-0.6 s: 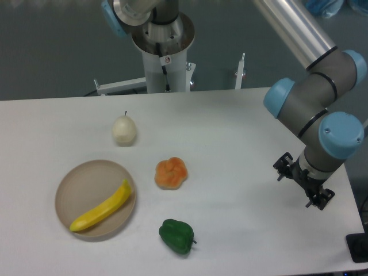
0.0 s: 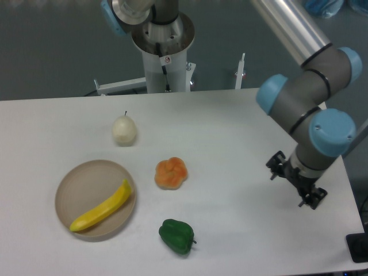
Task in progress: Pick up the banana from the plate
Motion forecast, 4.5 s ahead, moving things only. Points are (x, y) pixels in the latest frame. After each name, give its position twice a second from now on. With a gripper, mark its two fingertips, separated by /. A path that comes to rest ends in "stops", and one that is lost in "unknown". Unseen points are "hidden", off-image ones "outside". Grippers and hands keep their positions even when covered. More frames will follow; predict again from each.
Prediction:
yellow banana: (102, 209) (102, 209) (102, 209) (102, 209) (102, 211) (101, 212) (103, 213) (138, 206) (205, 192) (240, 194)
gripper: (305, 203)/(278, 179) (245, 204)/(219, 180) (160, 199)/(135, 178) (134, 194)/(109, 175) (134, 202)/(110, 187) (131, 199)/(118, 191) (121, 193)/(121, 193) (154, 185)/(154, 185) (223, 169)/(223, 169) (263, 180)/(263, 180)

